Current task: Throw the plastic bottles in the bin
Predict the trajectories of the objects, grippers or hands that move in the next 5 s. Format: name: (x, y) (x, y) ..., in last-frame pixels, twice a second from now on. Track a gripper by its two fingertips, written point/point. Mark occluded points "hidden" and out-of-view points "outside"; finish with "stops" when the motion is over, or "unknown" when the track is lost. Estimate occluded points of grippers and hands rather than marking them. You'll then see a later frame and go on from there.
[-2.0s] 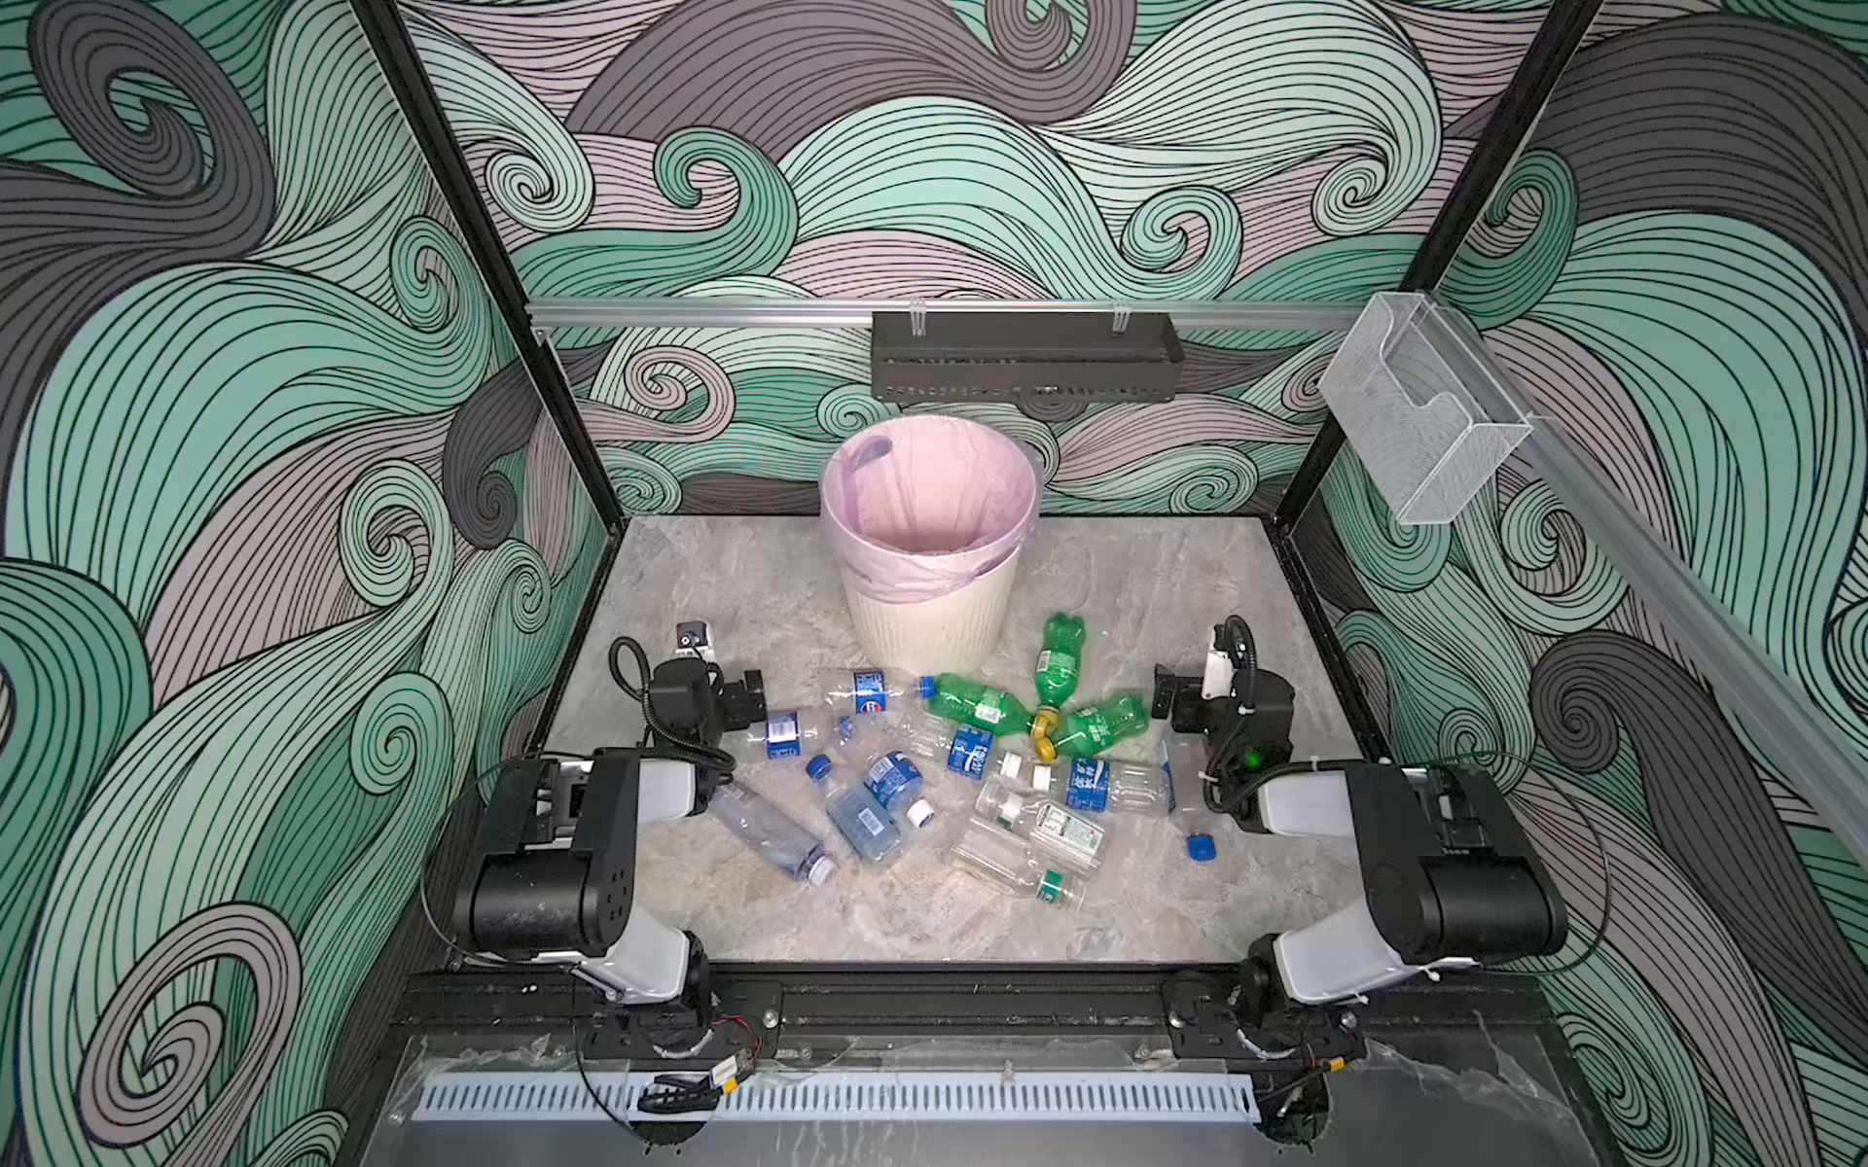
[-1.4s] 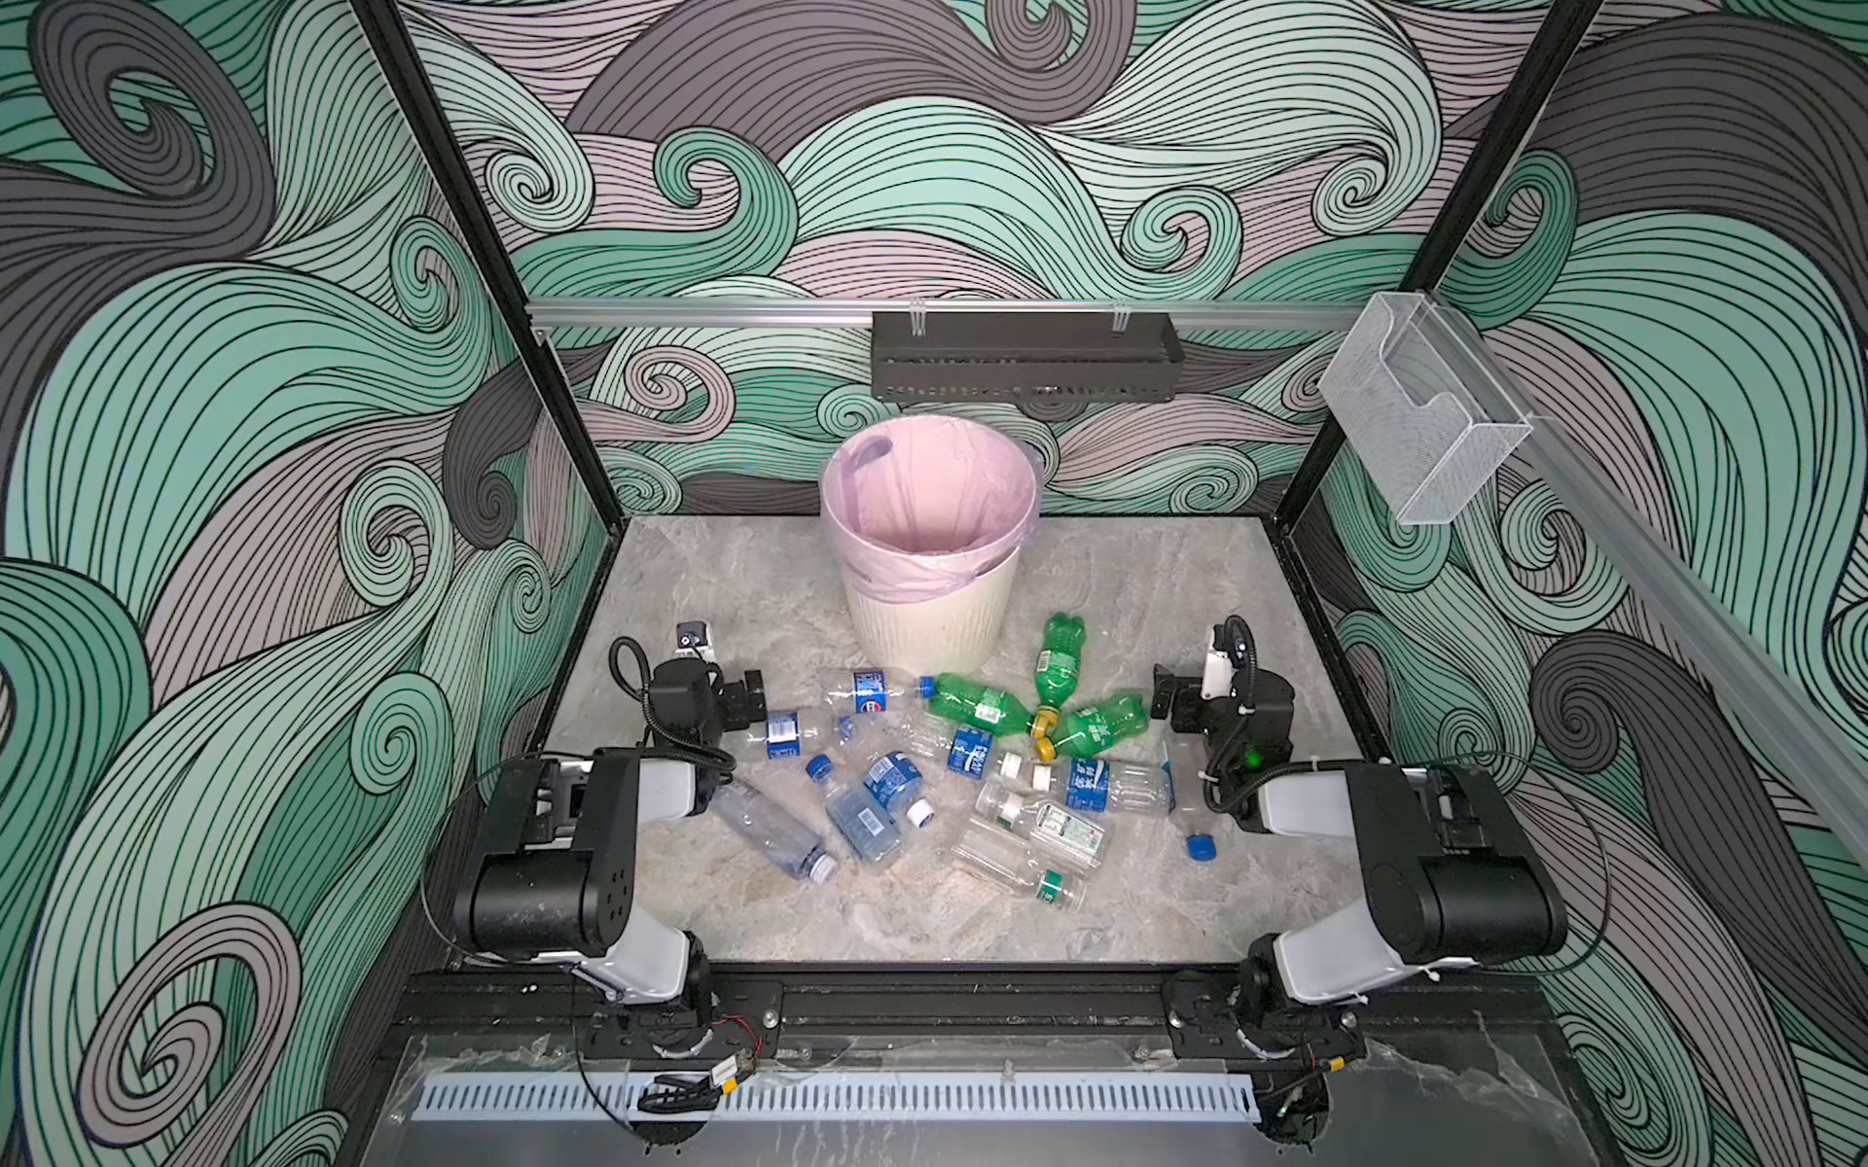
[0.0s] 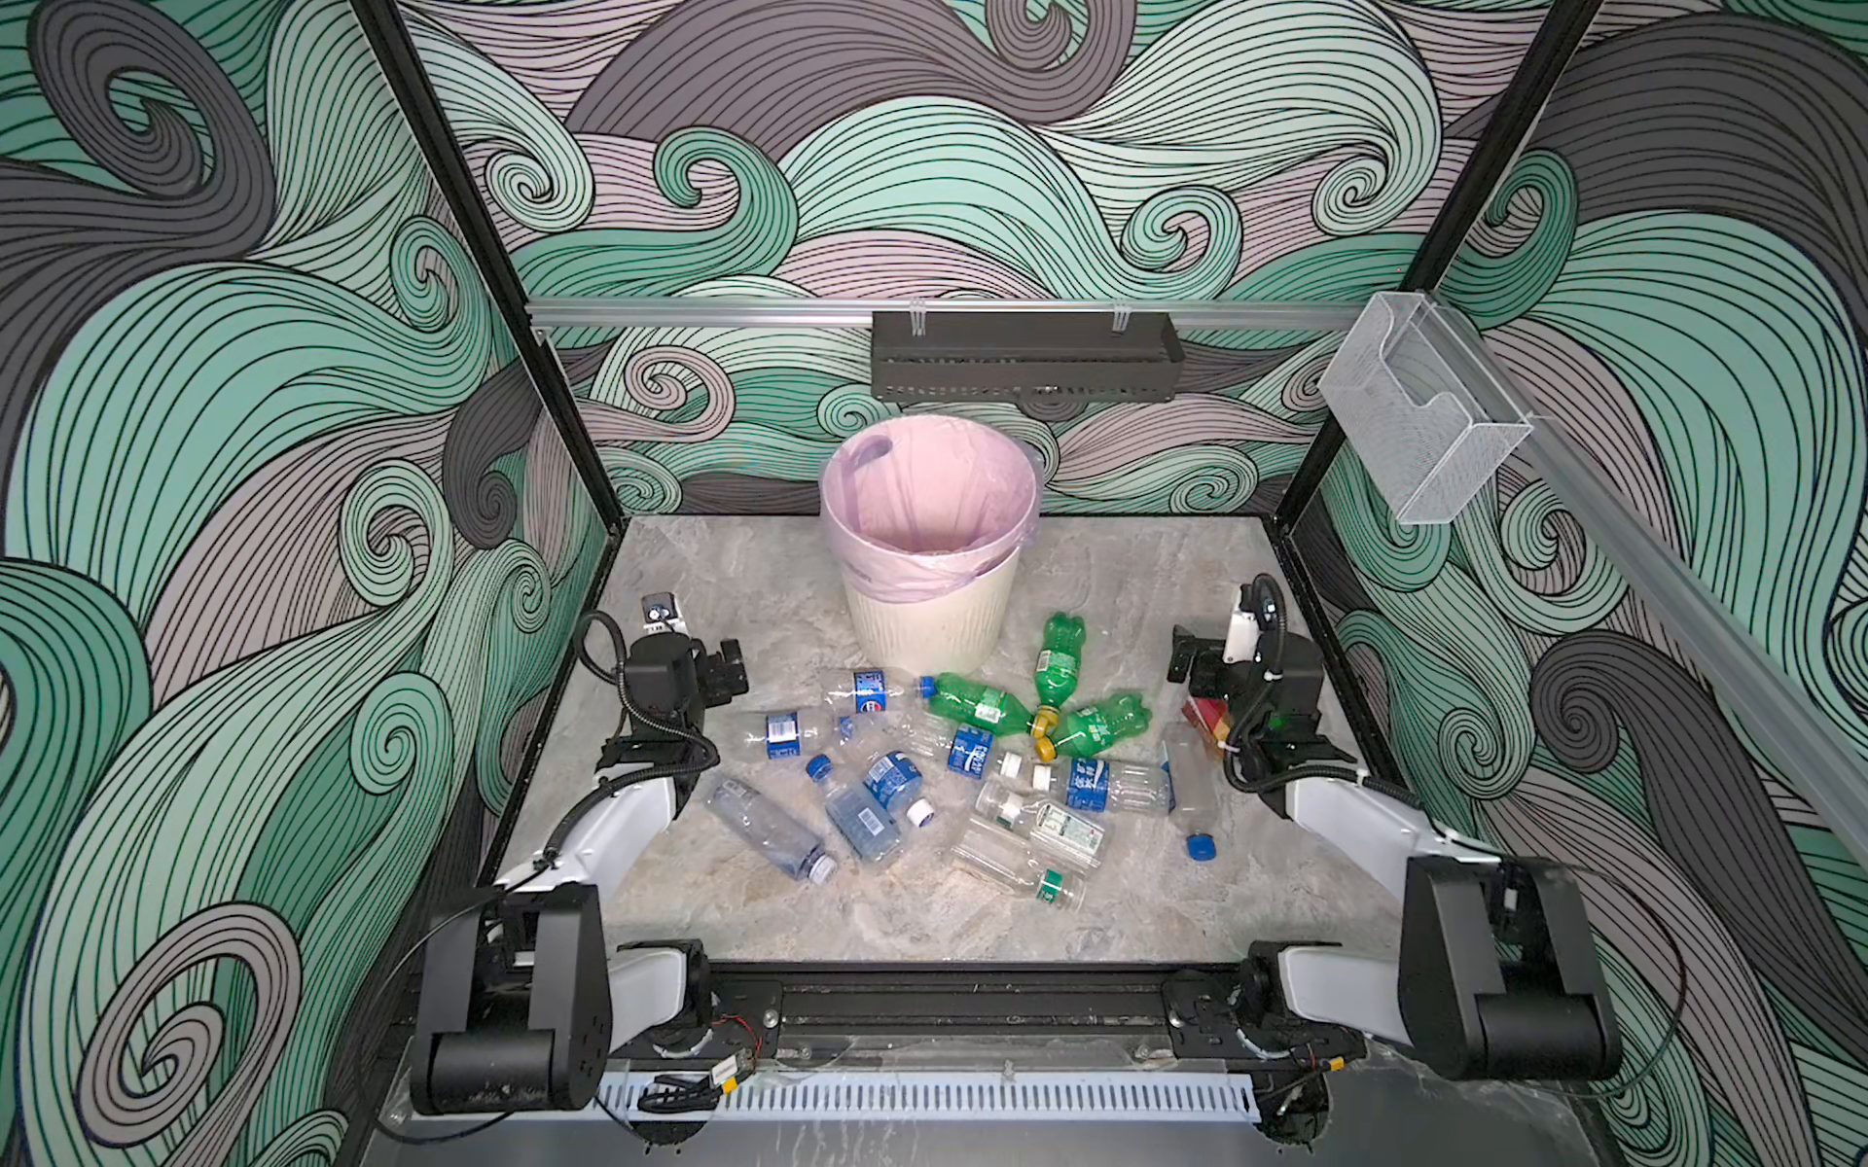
red-label bottle: (1226, 729) (1226, 729) (1225, 729) (1221, 725) (1212, 707) (1214, 699) (1214, 692) (1215, 667) (1158, 634) (986, 490) hidden
robot's left gripper: (652, 657)/(726, 642) (628, 659)/(706, 634) (632, 700)/(711, 671) (645, 714)/(719, 679) (647, 719)/(719, 681) (651, 737)/(722, 697) (651, 740)/(722, 699) (653, 743)/(723, 702) (654, 746)/(725, 707) (670, 746)/(740, 707) (681, 768)/(749, 727)
robot's right gripper: (1177, 630)/(1251, 634) (1208, 639)/(1278, 652) (1212, 699)/(1268, 720) (1201, 717)/(1254, 738) (1200, 710)/(1247, 728) (1193, 700)/(1244, 717) (1199, 687)/(1237, 699) (1215, 655)/(1250, 666) (1154, 635)/(1184, 636) (1001, 388)/(1049, 379) (1041, 482)/(1098, 462)

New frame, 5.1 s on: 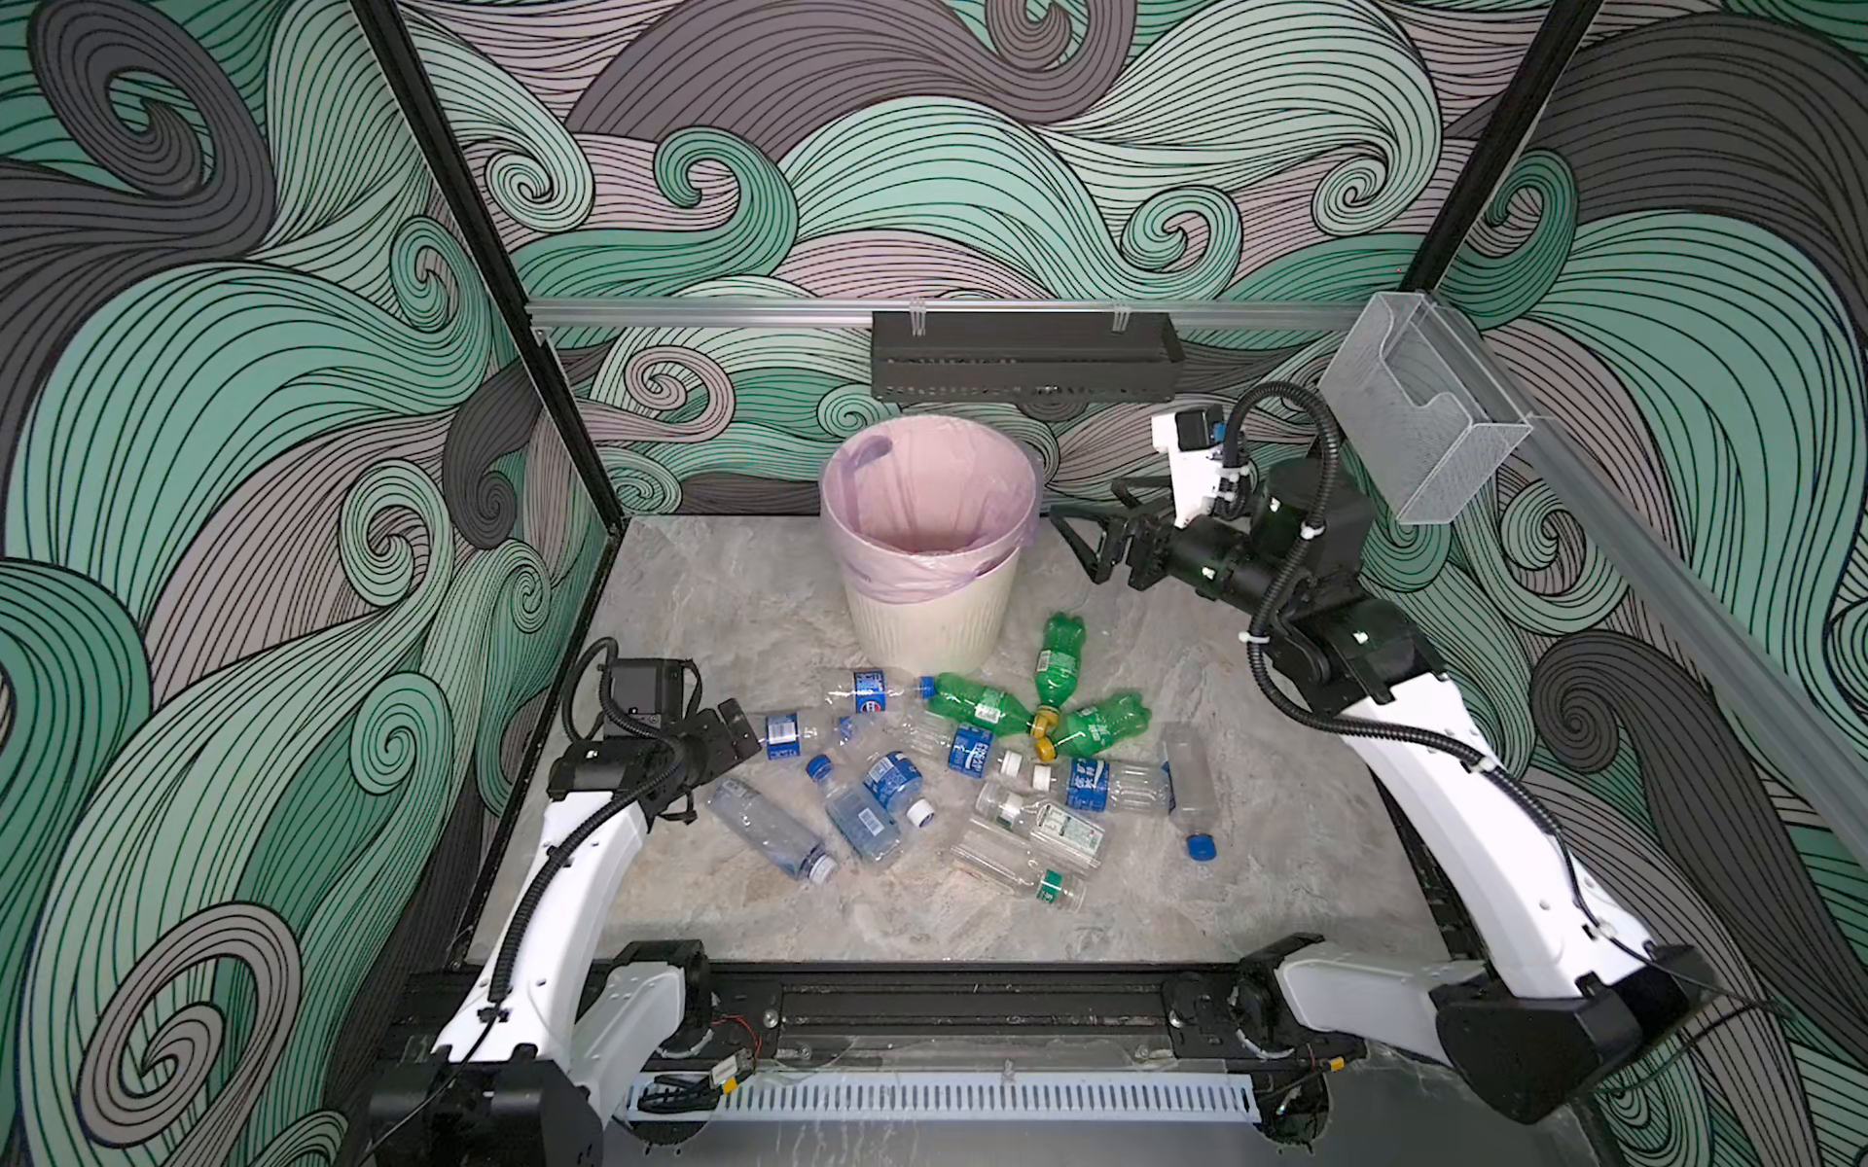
clear bottle with white cap: (768, 826) (768, 826) (770, 828) (773, 831) (765, 834) (756, 799) (768, 698) (849, 362) hidden hidden hidden
robot's left gripper: (682, 774)/(749, 731) (704, 813)/(764, 762) (728, 845)/(787, 794) (749, 849)/(793, 811) (750, 842)/(780, 817) (738, 787)/(770, 770) (748, 693)/(782, 686) (810, 315)/(875, 289) (752, 504)/(827, 495) (736, 669)/(811, 660) (718, 687)/(795, 674)
robot's right gripper: (1054, 510)/(1113, 486) (1058, 608)/(1119, 588) (1058, 606)/(1120, 587) (1063, 608)/(1125, 591) (1088, 610)/(1151, 603) (1117, 621)/(1182, 624) (1121, 641)/(1189, 643) (1117, 649)/(1183, 651) (1136, 666)/(1207, 670) (1165, 708)/(1228, 719) (1160, 747)/(1216, 759)

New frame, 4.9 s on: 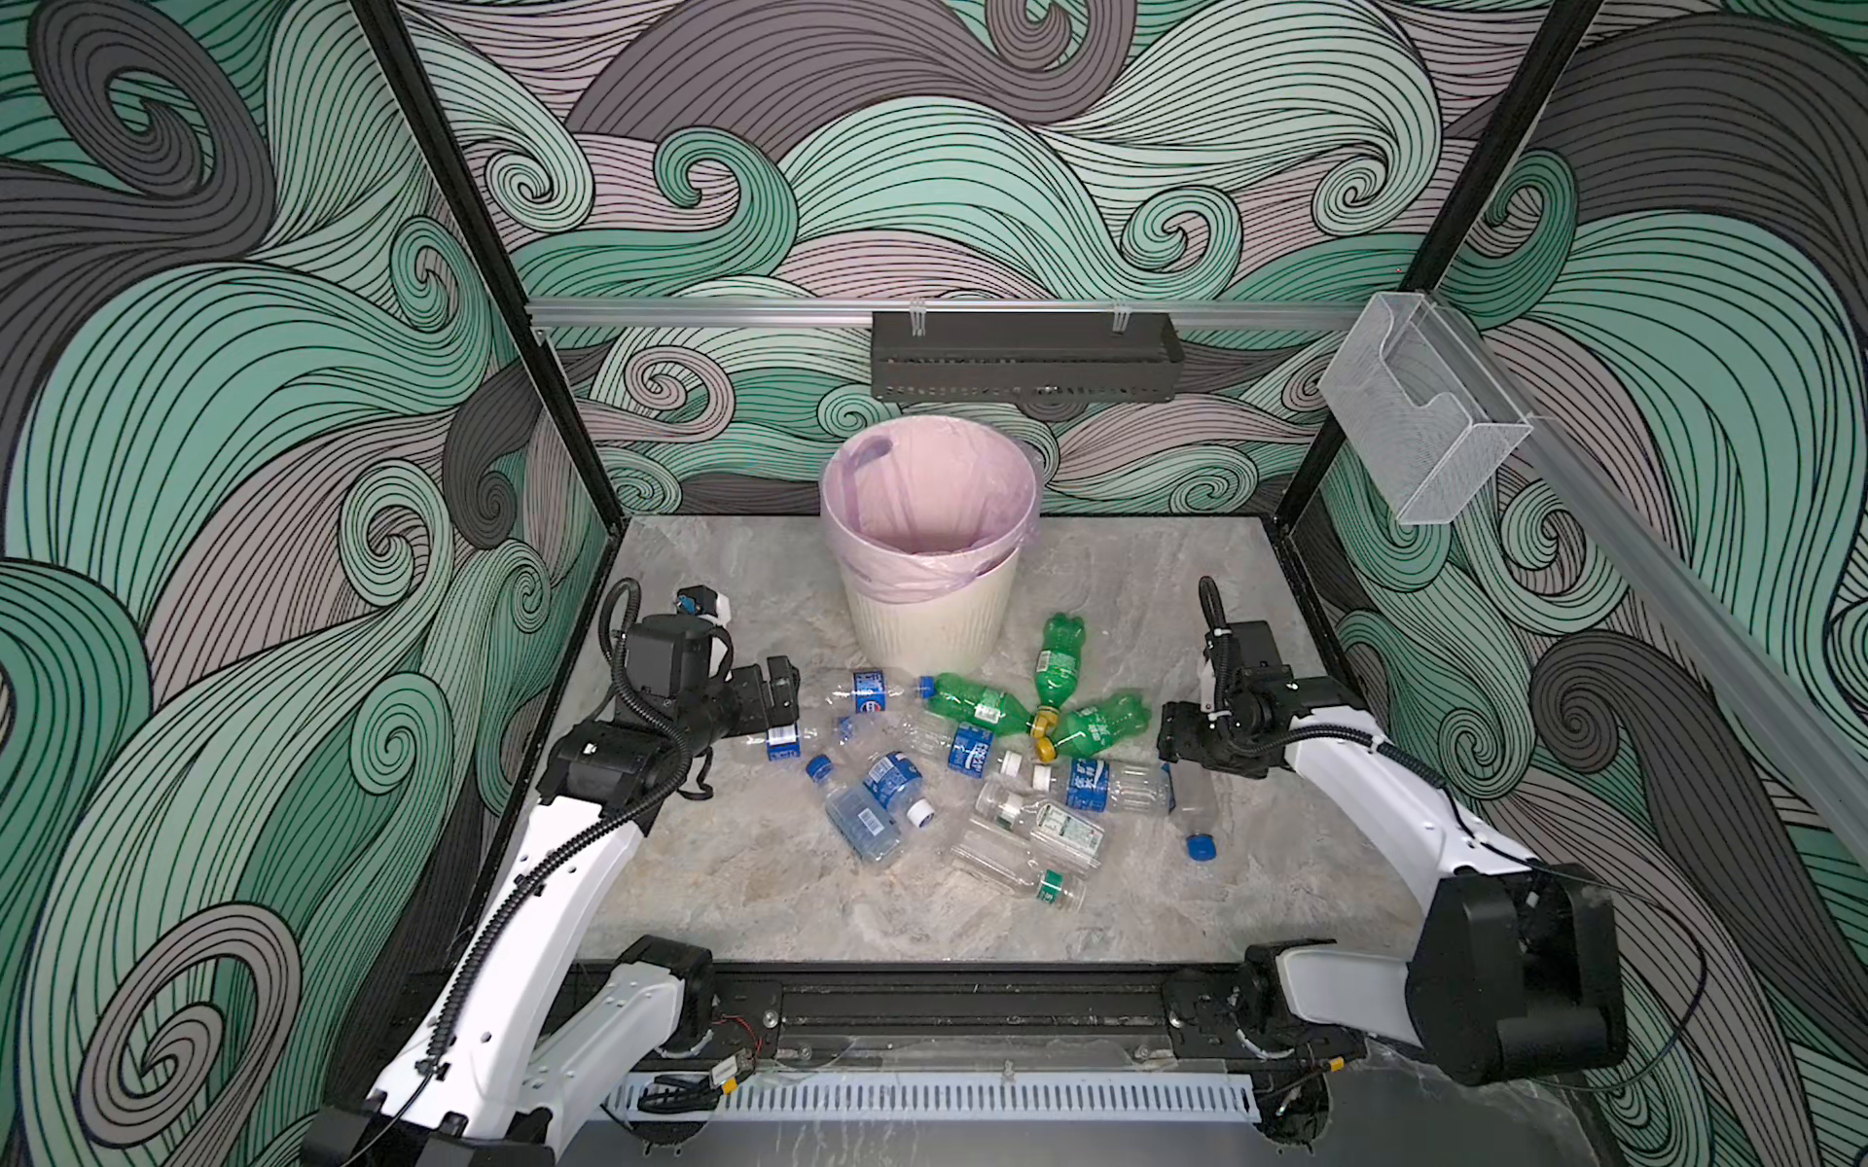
clear bottle with blue cap: (1191, 788) (1191, 788) (1183, 783) (1192, 744) (1177, 703) (1048, 482) hidden hidden hidden hidden hidden
robot's left gripper: (721, 686)/(798, 674) (710, 698)/(788, 684) (705, 707)/(783, 692) (703, 714)/(781, 699) (702, 714)/(780, 699) (696, 717)/(774, 696) (692, 731)/(769, 704) (701, 740)/(775, 709) (723, 779)/(775, 719) (741, 786)/(777, 719) (761, 774)/(789, 722)
robot's right gripper: (1161, 744)/(1217, 756) (1156, 759)/(1209, 772) (1156, 764)/(1195, 774) (1171, 725)/(1207, 734) (1166, 668)/(1199, 673) (1080, 438)/(1110, 434) (1038, 440)/(1093, 436) (1089, 577)/(1153, 558) (1089, 633)/(1154, 618) stops

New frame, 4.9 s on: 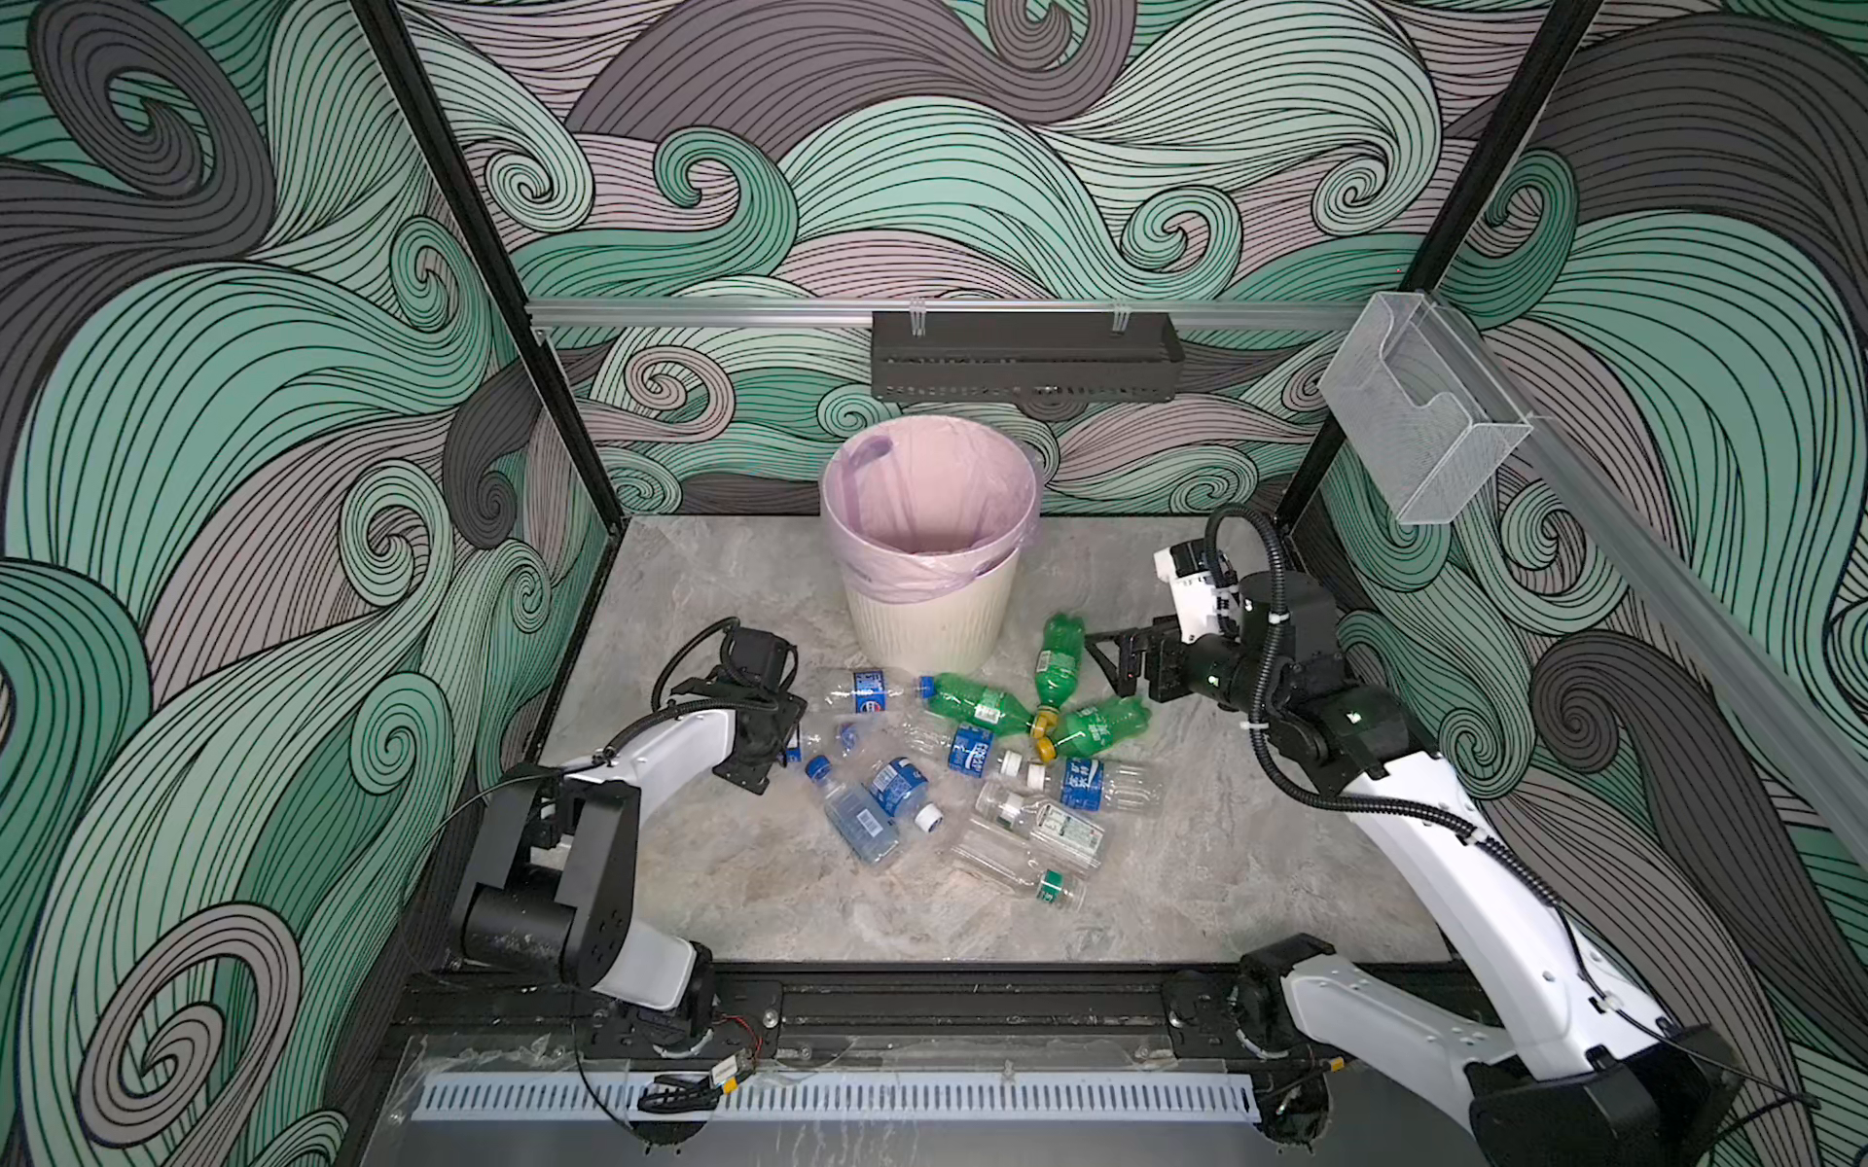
blue-label bottle with blue cap: (791, 738) (782, 747) (758, 716) (727, 700) (750, 697) hidden hidden hidden hidden hidden hidden
green bottle with yellow cap: (1097, 726) (1097, 726) (1097, 726) (1097, 726) (1097, 726) (1097, 726) (1097, 726) (1097, 726) (1092, 724) (1096, 711) (1119, 694)
robot's left gripper: (761, 772)/(789, 718) (762, 773)/(785, 730) (749, 730)/(770, 701) (712, 681)/(748, 669) (742, 671)/(779, 667) (831, 398)/(896, 384) (749, 569)/(826, 561) (700, 672)/(782, 662) (693, 685)/(776, 674) stops
robot's right gripper: (1088, 640)/(1153, 625) (1089, 644)/(1153, 628) (1089, 658)/(1153, 641) (1088, 664)/(1152, 647) (1087, 682)/(1152, 667) (1099, 700)/(1167, 688) (1109, 717)/(1175, 712) (1096, 702)/(1149, 720) (1084, 702)/(1126, 728) (1075, 690)/(1110, 715) (1115, 671)/(1148, 691)

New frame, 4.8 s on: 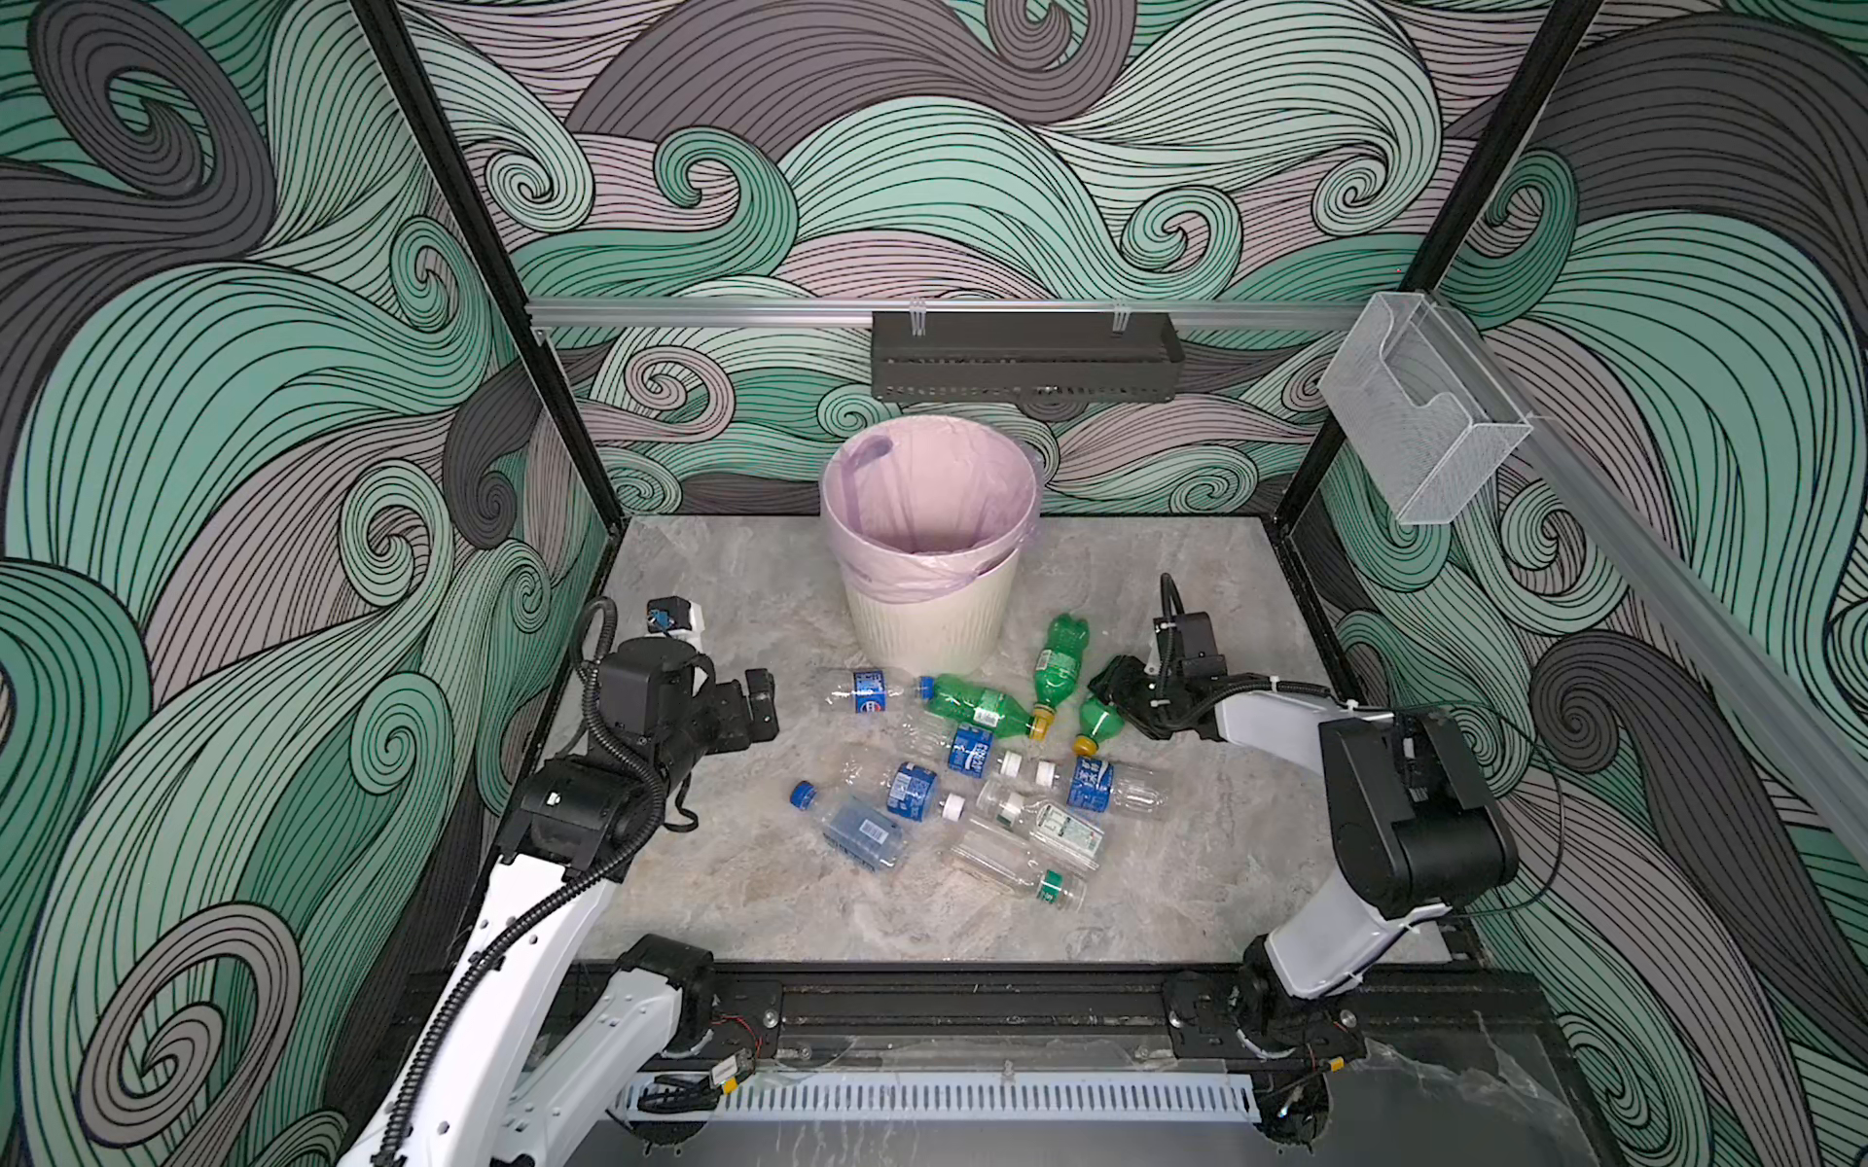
green bottle with yellow cap: (1106, 700) (1137, 684) (1102, 567) (1022, 406) hidden hidden hidden hidden hidden hidden hidden
robot's left gripper: (686, 690)/(770, 679) (691, 694)/(774, 683) (695, 707)/(776, 691) (701, 713)/(780, 694) (702, 719)/(781, 700) stops
robot's right gripper: (1092, 685)/(1123, 708) (1136, 659)/(1172, 674) (1125, 610)/(1157, 618) (969, 400)/(1027, 403) (1064, 587)/(1131, 578) (1086, 709)/(1149, 678) (1082, 758)/(1135, 729) (1083, 769)/(1131, 748) (1080, 776)/(1130, 760) stops

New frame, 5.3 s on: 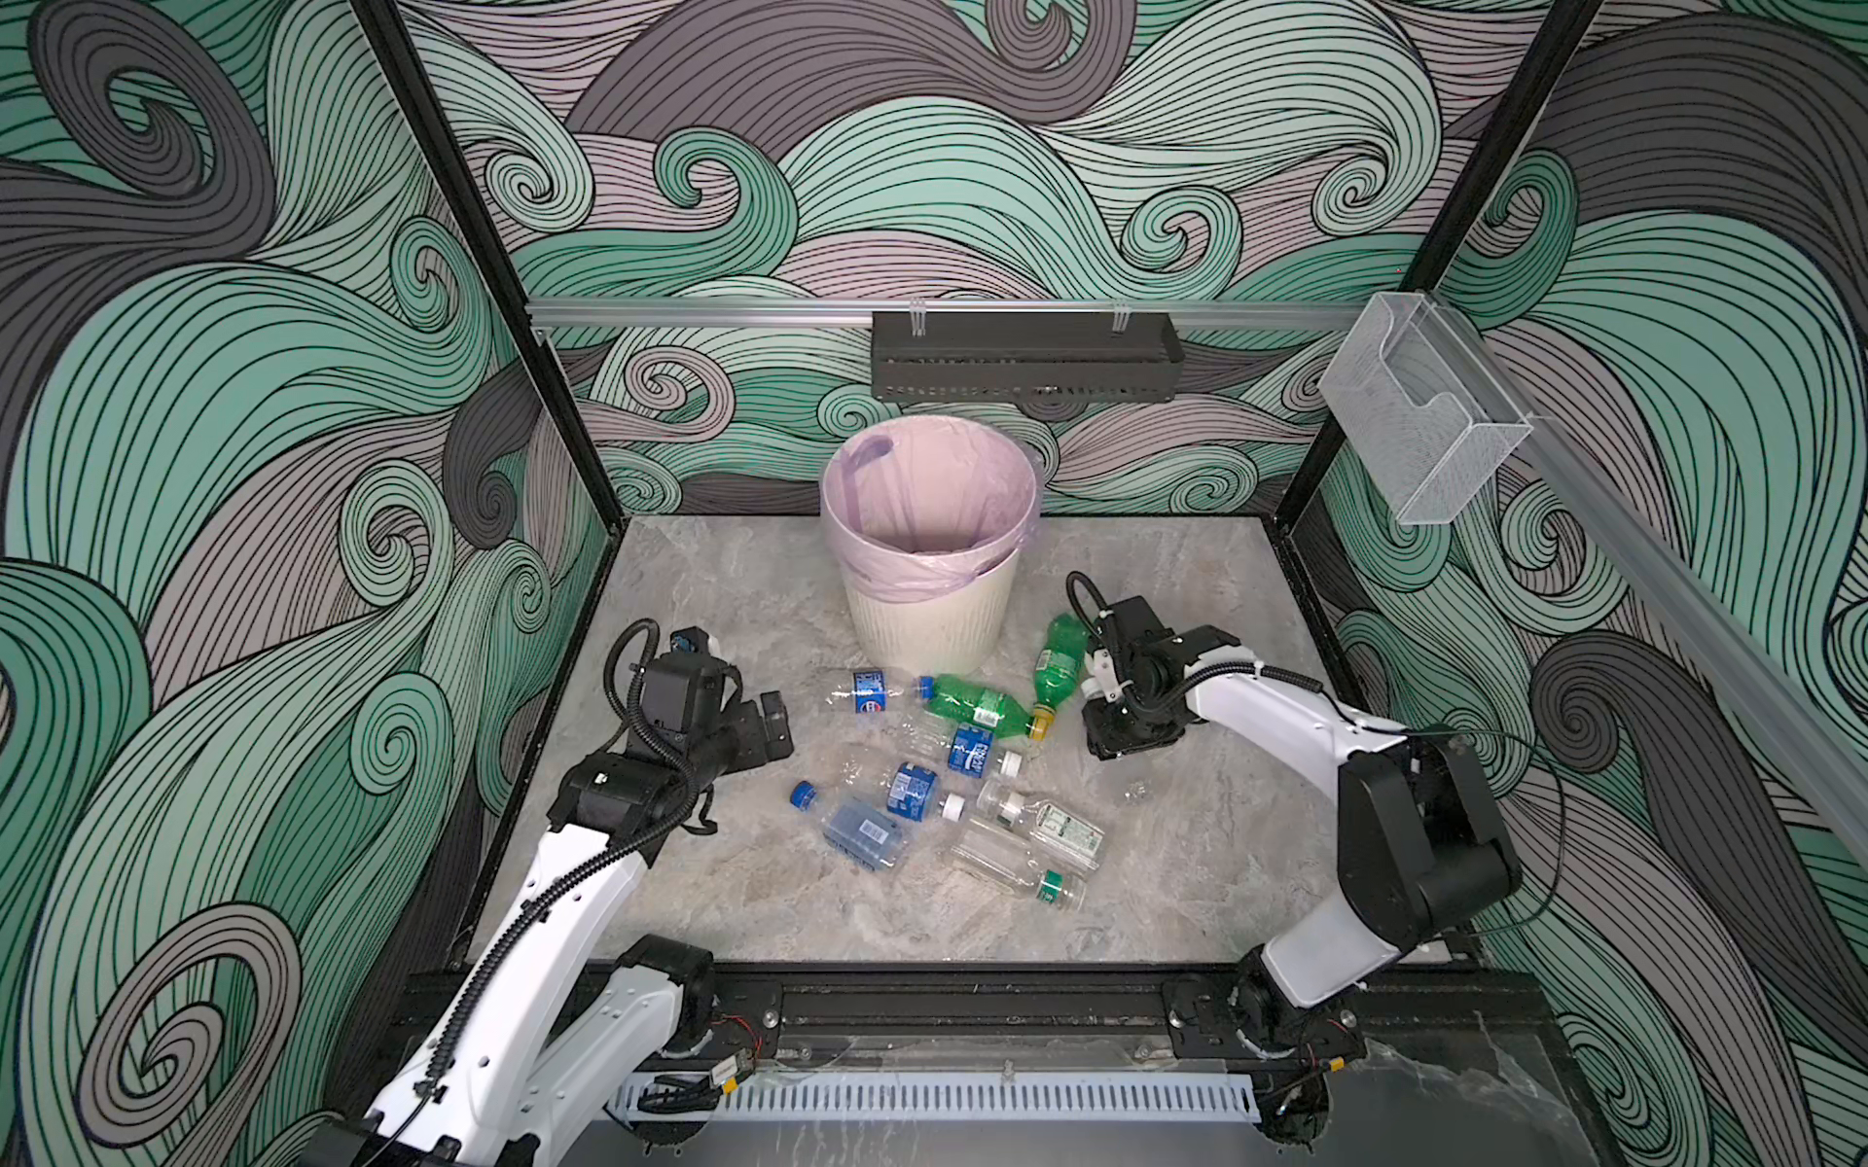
blue-label bottle with white cap: (1115, 741) (1118, 706) (1016, 420) (911, 491) hidden hidden hidden hidden hidden hidden hidden
blue-tinted bottle with blue cap: (852, 826) (852, 826) (852, 826) (852, 826) (852, 826) (852, 826) (853, 826) (851, 830) (830, 836) (810, 835) (787, 797)
robot's left gripper: (706, 730)/(784, 711) (698, 731)/(776, 710) (689, 737)/(766, 709) (687, 754)/(763, 721) (719, 776)/(789, 740) (748, 833)/(811, 791) (790, 853)/(845, 806) (825, 848)/(878, 810) (812, 844)/(856, 822) (786, 856)/(830, 842) (761, 810)/(807, 797)
robot's right gripper: (1094, 749)/(1131, 740) (1091, 709)/(1126, 702) (988, 412)/(1029, 411) (986, 515)/(1041, 508) (1062, 635)/(1124, 624) (1082, 647)/(1146, 641) (1081, 660)/(1145, 657) stops

